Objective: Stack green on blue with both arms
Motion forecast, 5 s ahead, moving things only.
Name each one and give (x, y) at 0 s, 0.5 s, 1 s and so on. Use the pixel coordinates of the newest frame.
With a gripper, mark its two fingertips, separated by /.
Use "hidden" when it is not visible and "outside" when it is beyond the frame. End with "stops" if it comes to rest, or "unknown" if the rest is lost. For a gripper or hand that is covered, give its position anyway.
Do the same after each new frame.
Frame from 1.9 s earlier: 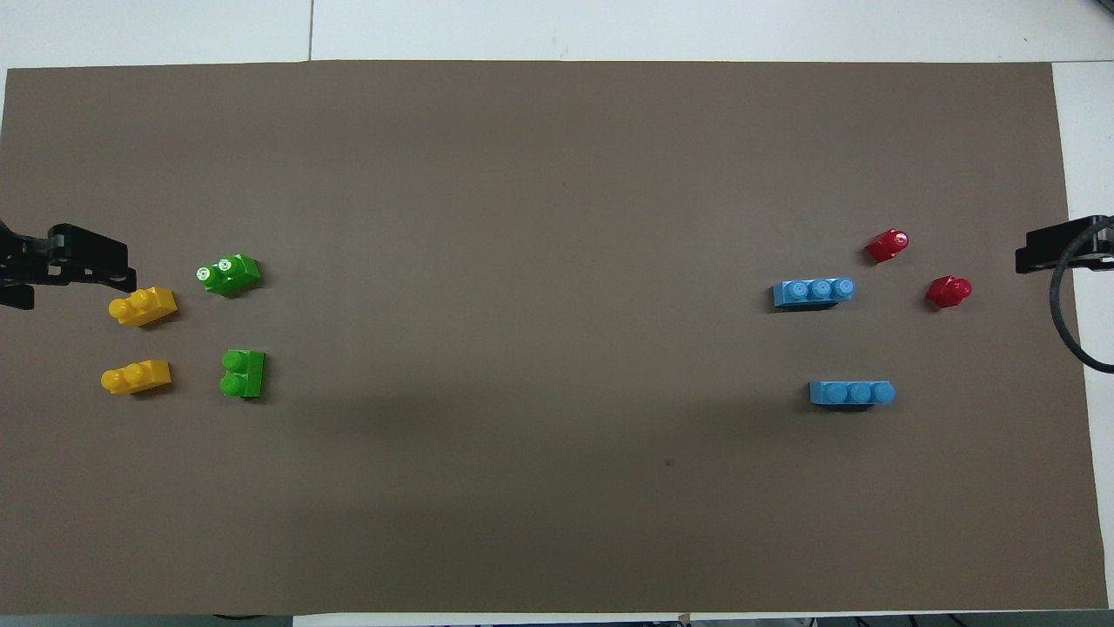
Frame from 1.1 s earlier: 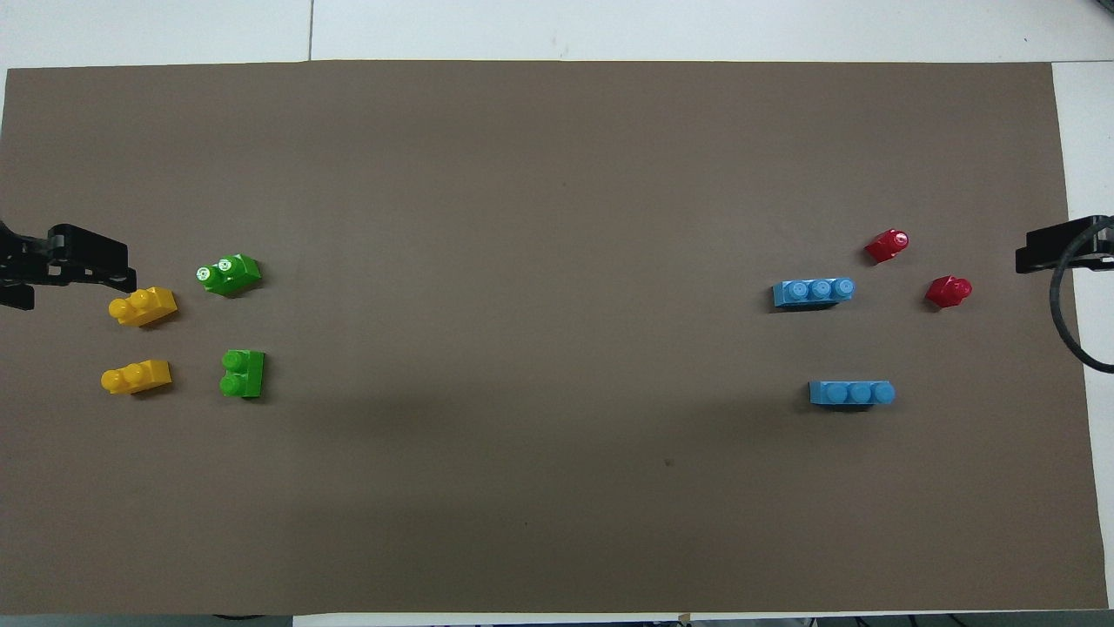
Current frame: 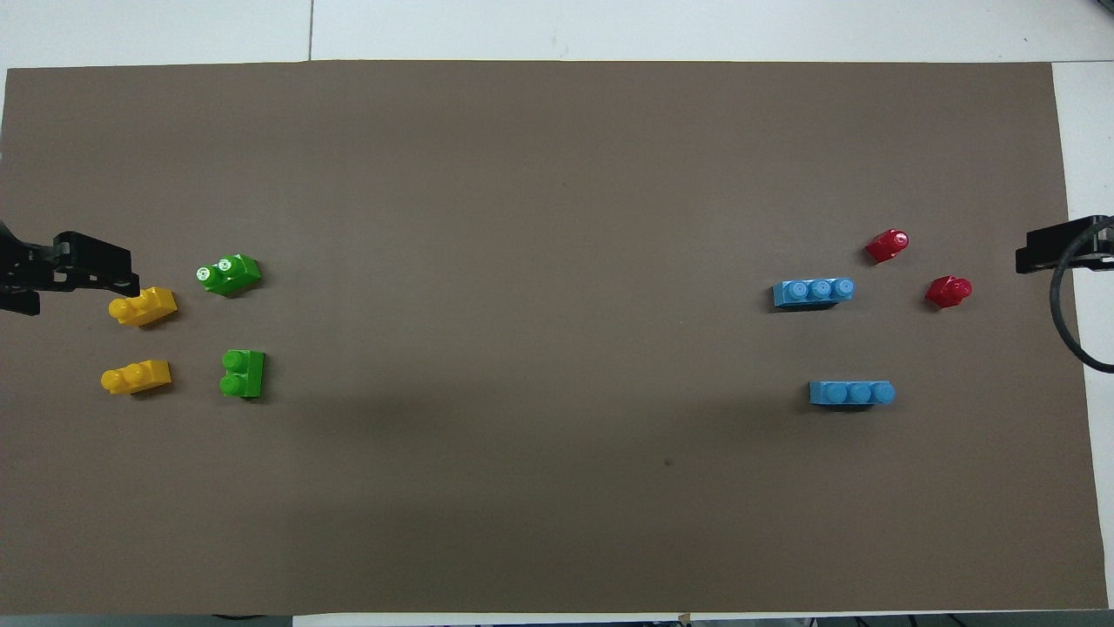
green two-stud brick: (244, 373) (244, 373) (244, 373) (244, 373) (244, 373) (244, 373) (245, 371) (219, 352) (211, 348) (219, 364) (245, 374)
robot's left gripper: (128, 285)/(34, 303) (176, 320)/(96, 335) (218, 352)/(146, 365) (246, 367)/(180, 379) (260, 369)/(196, 379) (267, 376)/(205, 386) (257, 377)/(235, 381) (232, 355)/(208, 361) (225, 341)/(202, 352) (235, 346)/(210, 362) (256, 361)/(233, 379)
robot's right gripper: outside/(1026, 259) outside/(1026, 259) outside/(1026, 261) outside/(1017, 252) (997, 295)/(940, 233) (901, 293)/(877, 228) (873, 301)/(858, 237) (862, 317)/(850, 255) (857, 322)/(847, 261) (846, 318)/(838, 259) (832, 317)/(822, 263)

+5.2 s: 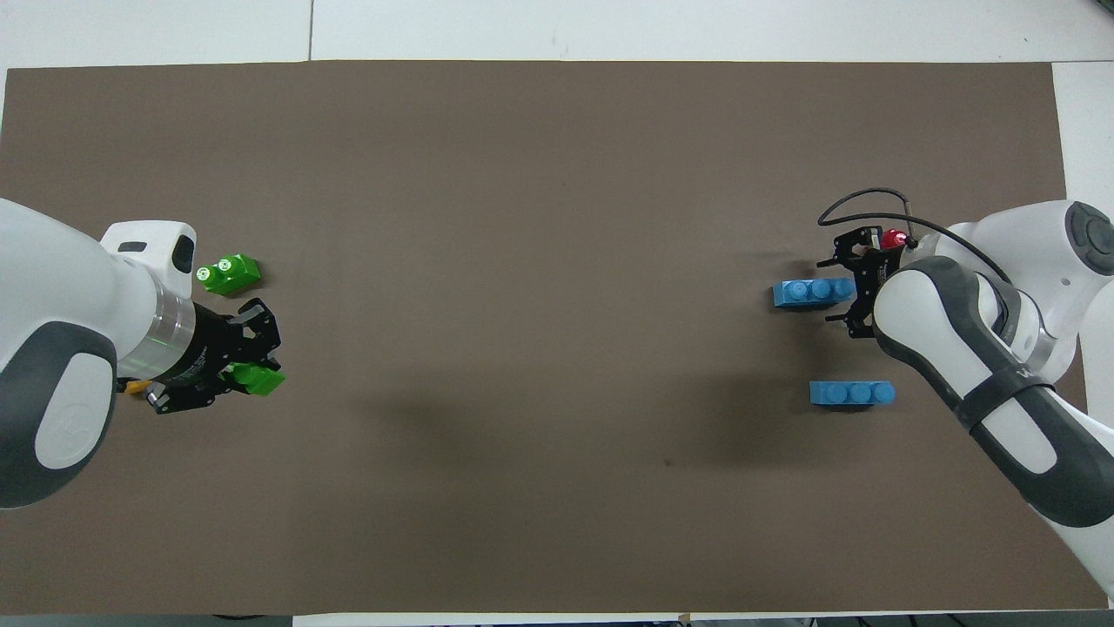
green two-stud brick: (254, 376) (259, 363) (261, 350) (263, 346) (269, 335) (281, 323) (370, 310) (429, 318) (468, 333) (484, 340) (492, 344)
long blue brick: (813, 293) (813, 293) (813, 301) (720, 252) (581, 275) (515, 320) (509, 344) (510, 355) stops
robot's left gripper: (271, 361)/(248, 381) (273, 346)/(253, 369) (273, 332)/(256, 357) (274, 328)/(259, 354) (273, 321)/(267, 349) (283, 308)/(281, 336) (376, 295)/(379, 321) (437, 307)/(440, 332) (479, 320)/(481, 345) (496, 329)/(497, 352) (498, 327)/(498, 351)
robot's right gripper: (833, 314)/(825, 265) (840, 314)/(832, 271) (837, 304)/(832, 283) (742, 257)/(739, 233) (595, 296)/(593, 271) (547, 336)/(549, 314) (541, 356)/(542, 334) stops

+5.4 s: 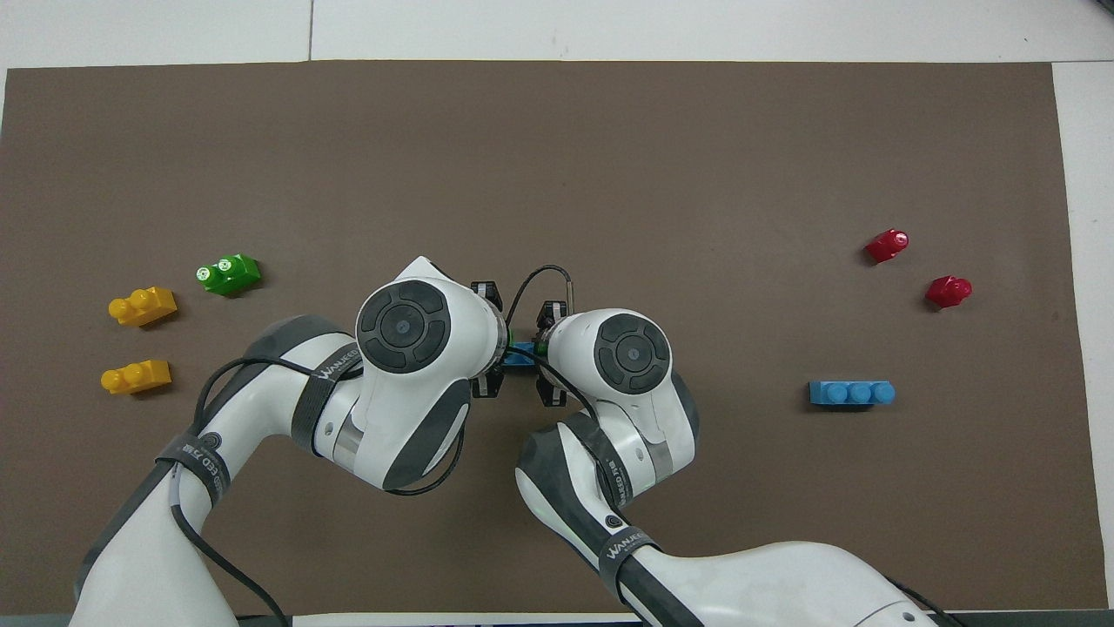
robot's left gripper: (499, 327)/(499, 350) (509, 336)/(509, 360) (508, 339)/(508, 363) (501, 329)/(500, 379) (462, 321)/(455, 387) (349, 311)/(331, 387) (267, 312)/(225, 384) (193, 306)/(122, 361) (175, 324)/(89, 358) (186, 299)/(103, 331) (182, 276)/(95, 298)
robot's right gripper: (544, 363)/(544, 341) (544, 363)/(544, 341) (544, 363)/(544, 341) (545, 363)/(545, 341) (563, 361)/(565, 312) (612, 329)/(615, 268) (748, 282)/(714, 217) (935, 270)/(862, 234) (1048, 319)/(956, 302) (1078, 319)/(979, 307) (1074, 311)/(976, 299)

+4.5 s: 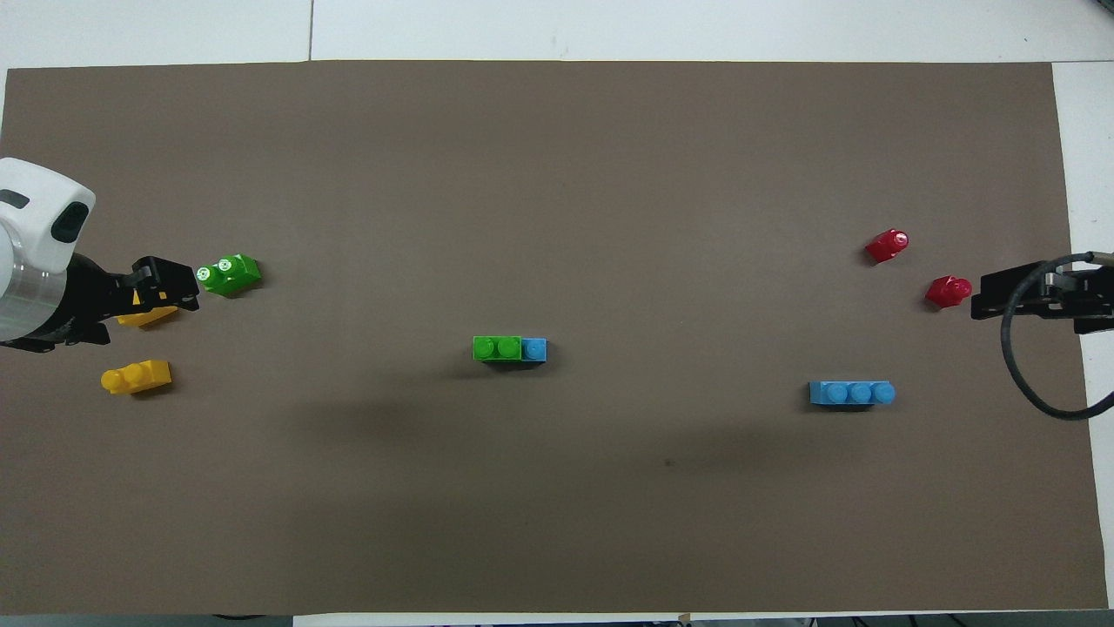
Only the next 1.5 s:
robot's left gripper: (187, 300)/(103, 332) (182, 276)/(94, 298) (184, 283)/(96, 300) (181, 286)/(92, 302)

